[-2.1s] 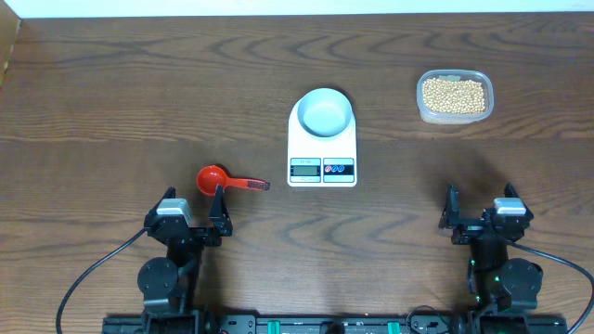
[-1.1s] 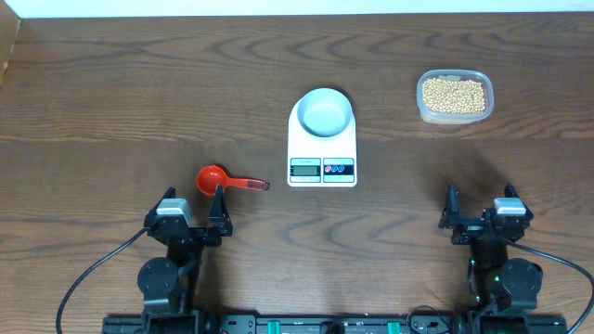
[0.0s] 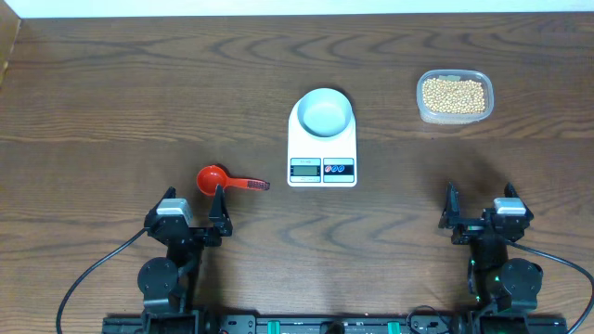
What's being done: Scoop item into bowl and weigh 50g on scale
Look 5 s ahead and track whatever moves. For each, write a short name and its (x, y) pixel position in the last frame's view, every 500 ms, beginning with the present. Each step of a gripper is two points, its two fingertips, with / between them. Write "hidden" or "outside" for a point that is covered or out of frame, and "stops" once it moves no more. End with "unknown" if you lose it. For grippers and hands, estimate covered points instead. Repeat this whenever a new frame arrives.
robot's left gripper: (176, 188)/(220, 188) (176, 188)/(220, 188) (176, 188)/(220, 188) (171, 186)/(215, 184) (175, 157)/(219, 154) (193, 156)/(232, 154) (175, 161)/(212, 147) (159, 187)/(190, 157) (170, 212)/(192, 178) (185, 213)/(199, 183) (202, 205)/(213, 180)

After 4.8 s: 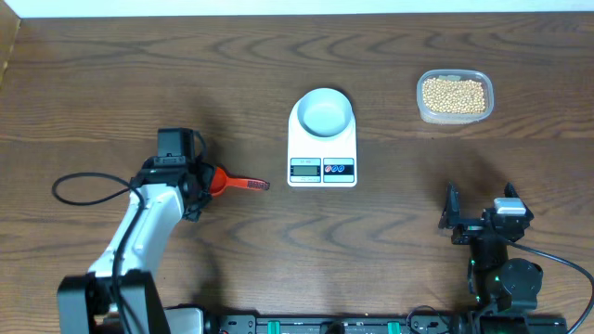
red measuring scoop: (226, 182) (226, 182) (230, 178) (225, 166) (211, 141) (202, 120) (225, 121) (247, 122) (270, 123) (291, 127) (313, 132)
robot's left gripper: (192, 203)/(204, 174) (209, 199)/(216, 181) (214, 191)/(214, 189) (203, 171)/(203, 170) (192, 152)/(191, 151) (190, 134)/(189, 133) (230, 136)/(230, 134) (233, 135)/(233, 134) (259, 130)/(259, 129) (297, 134)/(297, 133) (308, 140)/(308, 139)
robot's right gripper: (451, 185)/(504, 185) (451, 185)/(504, 185) (451, 185)/(504, 185) (451, 185)/(504, 185) (451, 185)/(504, 185) (451, 185)/(504, 185) (440, 180)/(492, 171) (420, 129)/(463, 115) (384, 157)/(400, 114) (353, 151)/(362, 128) (341, 148)/(347, 134)

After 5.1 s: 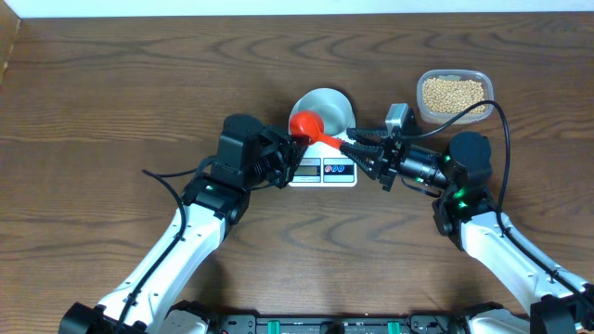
red measuring scoop: (318, 133) (322, 130) (324, 128) (323, 127) (322, 127) (337, 114) (355, 96) (373, 79) (382, 71) stops
robot's left gripper: (308, 140)/(308, 139) (312, 135)/(313, 134) (313, 132)/(313, 131) (313, 133)/(313, 131) (312, 134)/(314, 130) (298, 133)/(305, 117) (276, 125)/(284, 108) (264, 144)/(283, 120) (254, 156)/(281, 148) (302, 174)/(303, 175) (315, 178)/(316, 178)
robot's right gripper: (342, 146)/(347, 134) (342, 145)/(346, 137) (341, 146)/(345, 138) (343, 142)/(344, 141) (344, 141)/(344, 141) (356, 128)/(356, 128) (384, 115)/(384, 115) (392, 101)/(392, 101) (398, 88)/(398, 88) stops

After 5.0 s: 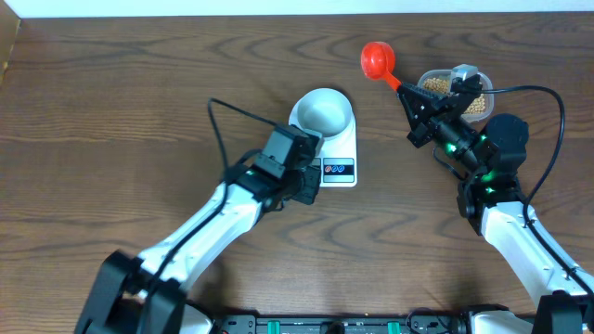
red measuring scoop: (386, 71) (389, 69) (393, 68) (394, 67) (394, 68) (394, 68) (394, 68) (395, 68) (395, 68) (396, 68) (404, 64)
robot's left gripper: (315, 178)/(316, 178) (327, 166)/(328, 167) stops

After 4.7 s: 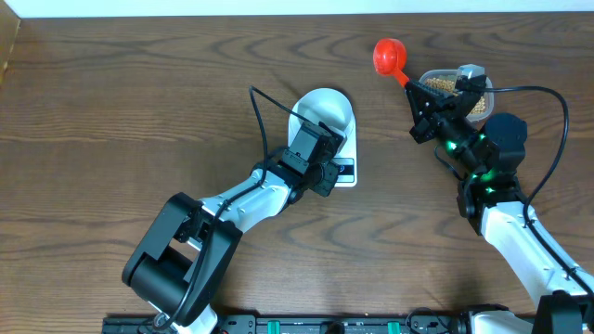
red measuring scoop: (396, 68) (409, 61) (422, 54) (432, 50) stops
robot's left gripper: (329, 168)/(330, 169) (327, 171)/(328, 171) (315, 158)/(316, 159) (315, 171)/(316, 172) (331, 173)/(332, 174) (328, 162)/(329, 162) (329, 167)/(330, 167) (330, 167)/(331, 168) (331, 167)/(332, 167) (325, 166)/(326, 166) (271, 166)/(274, 167)
robot's right gripper: (409, 85)/(409, 85) (409, 84)/(409, 84) (419, 77)/(419, 77) (441, 69)/(441, 69) stops

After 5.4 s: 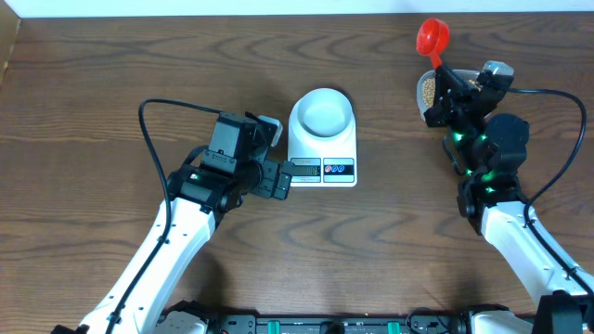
robot's left gripper: (252, 157)/(293, 172) (274, 161)/(299, 198) (269, 159)/(294, 196) (261, 164)/(279, 206) (268, 164)/(279, 209) (268, 165)/(279, 208) (275, 177)/(277, 224) (260, 157)/(269, 202) (253, 149)/(270, 189) stops

